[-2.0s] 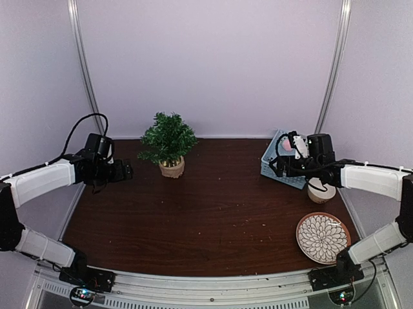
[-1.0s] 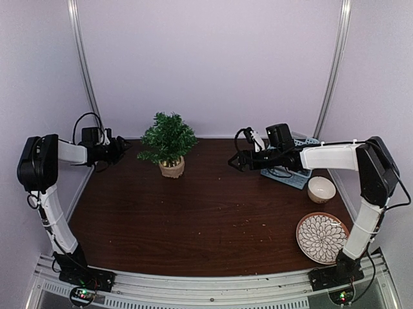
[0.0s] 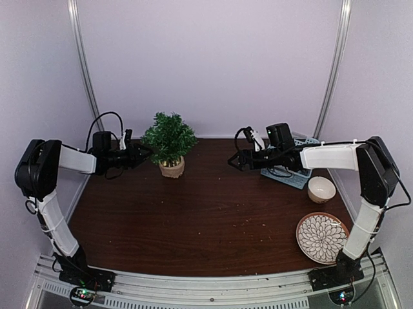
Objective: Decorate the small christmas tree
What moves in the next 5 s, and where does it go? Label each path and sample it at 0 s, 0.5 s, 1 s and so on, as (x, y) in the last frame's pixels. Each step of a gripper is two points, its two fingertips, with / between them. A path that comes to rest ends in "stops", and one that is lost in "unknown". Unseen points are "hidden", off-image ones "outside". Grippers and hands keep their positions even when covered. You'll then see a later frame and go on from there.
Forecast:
small potted Christmas tree: (169, 144) (170, 144) (176, 147) (194, 164) (201, 185) (202, 186) (201, 184) (206, 178) (224, 176) (217, 189) (218, 186)
robot's left gripper: (148, 158)/(153, 152) (155, 154)/(156, 154) (158, 160)/(159, 159) (174, 177)/(174, 177) (175, 176)/(175, 176) (177, 174)/(177, 174) (178, 171)/(178, 171) (177, 171)/(178, 169) (160, 167)/(170, 160) (155, 180)/(164, 175) (164, 207)/(170, 209)
robot's right gripper: (228, 162)/(244, 161) (228, 162)/(244, 161) (227, 163)/(242, 161) (226, 161)/(241, 159) (230, 174)/(242, 170) (233, 214)/(246, 206) (224, 185)/(232, 183) (226, 169)/(226, 169) (234, 155)/(234, 155) (218, 171)/(218, 171) (221, 168)/(221, 168)

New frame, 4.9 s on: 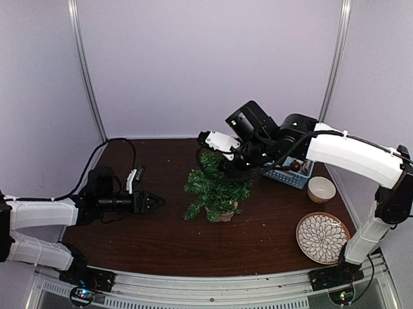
small potted Christmas tree: (218, 187) (217, 185) (218, 185) (217, 185) (216, 185) (213, 187) (205, 191) (205, 190) (205, 186) (206, 183) (209, 181)
robot's left gripper: (159, 201)/(165, 202) (185, 218)/(189, 222) (194, 210)/(194, 211) (200, 198)/(200, 198) (186, 190)/(193, 198) (159, 179)/(171, 186) (155, 180)/(168, 186) (153, 182)/(167, 187) stops
robot's right gripper: (221, 169)/(221, 168) (220, 166)/(220, 166) (221, 167)/(221, 166) (217, 168)/(217, 167) (216, 168)/(217, 167) (213, 168)/(213, 168) (210, 170)/(210, 169) (210, 170)/(211, 170) (209, 166)/(209, 166) (209, 164)/(209, 163) (202, 170)/(213, 155)

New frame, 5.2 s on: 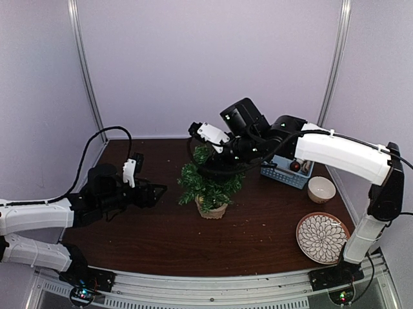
wire string lights with white battery box: (283, 161) (283, 161) (283, 161) (283, 161) (283, 161) (283, 161) (282, 154) (281, 140) (279, 118) (271, 100) (258, 91)
robot's left gripper: (150, 182)/(166, 188) (148, 179)/(165, 183) (147, 175)/(164, 178) (148, 177)/(165, 180) (150, 176)/(166, 179) (150, 176)/(166, 179) (149, 172)/(165, 175) (146, 164)/(162, 167) (144, 143)/(159, 150) (170, 132)/(183, 143) (208, 127)/(220, 140)
robot's right gripper: (200, 171)/(214, 152) (226, 139)/(245, 125) (281, 131)/(297, 131) (276, 142)/(286, 143) (271, 153)/(279, 153) (269, 159)/(273, 158) (273, 142)/(273, 142) (284, 116)/(284, 116) (285, 83)/(285, 83) (280, 50)/(280, 50) (272, 35)/(272, 35)

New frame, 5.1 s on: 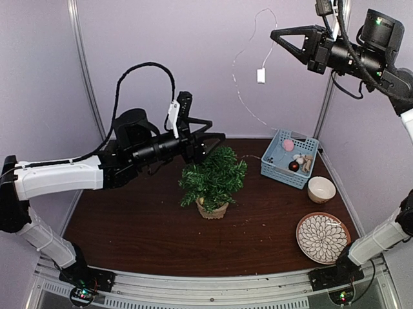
wire string lights with white battery box: (257, 89) (261, 79) (278, 74) (299, 75) (316, 94) (299, 79) (303, 82) (302, 78) (294, 102) (282, 134) (275, 132)
robot's left gripper: (213, 125)/(225, 138) (245, 148)/(255, 171) (238, 156)/(245, 182) (243, 149)/(247, 171) (253, 151)/(255, 177) (272, 177)/(268, 200) (273, 161)/(272, 191) (275, 179)/(275, 179) (254, 179)/(254, 179) (211, 165)/(211, 165) (197, 182)/(197, 182)
robot's right gripper: (272, 35)/(272, 35) (282, 28)/(282, 28) (309, 14)/(309, 14) (334, 7)/(334, 7) (340, 6)/(340, 6) (335, 8)/(335, 8) (334, 9)/(334, 9) (334, 8)/(334, 8) (307, 45)/(307, 45) (293, 108)/(293, 108) (299, 107)/(299, 107)

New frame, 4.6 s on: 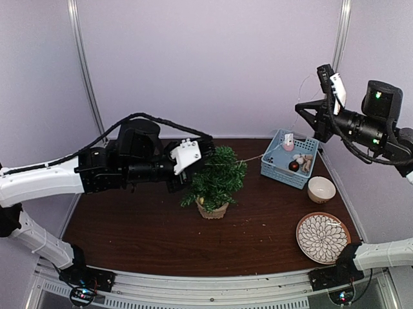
wire string lights with white battery box: (281, 138) (274, 131) (268, 126) (266, 133) (253, 131) (241, 130) (231, 129) (222, 127) (213, 124) (207, 129) (207, 127)
robot's left gripper: (206, 167)/(206, 167) (197, 182)/(197, 182) (193, 170)/(194, 170) (198, 178)/(198, 178) (193, 176)/(194, 176) (193, 178)/(194, 178) (186, 171)/(190, 181) (165, 161)/(174, 175) (157, 138)/(169, 145) (170, 128)/(181, 131) (186, 117)/(190, 117)
robot's right gripper: (296, 107)/(296, 107) (298, 108)/(298, 108) (298, 97)/(298, 97) (298, 99)/(298, 99) (274, 87)/(274, 87) (247, 95)/(247, 95) (231, 87)/(231, 87) (222, 87)/(222, 87) (206, 89)/(206, 89) (203, 99)/(203, 99) (208, 94)/(208, 94)

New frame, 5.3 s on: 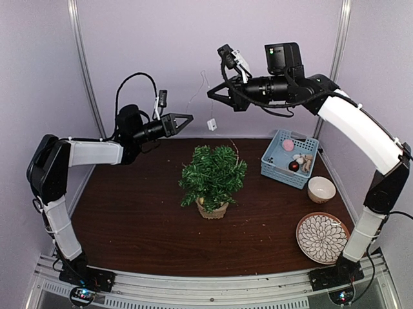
wire string lights with white battery box: (208, 127) (214, 131) (205, 132) (199, 140) (213, 153) (222, 163) (227, 166) (230, 166) (225, 164) (222, 151) (219, 140)
robot's left gripper: (191, 119)/(193, 118) (198, 120)/(198, 120) (186, 132)/(186, 132) (174, 139)/(174, 139) (182, 154)/(182, 154) (184, 173)/(185, 173) (184, 169)/(184, 169) stops
robot's right gripper: (209, 95)/(209, 95) (218, 103)/(218, 103) (219, 105)/(219, 105) (210, 122)/(210, 122) (234, 163)/(234, 163) (251, 195)/(251, 195) (253, 171)/(253, 171) (266, 183)/(266, 183) (262, 190)/(262, 190) (248, 133)/(248, 133) (228, 110)/(228, 110)

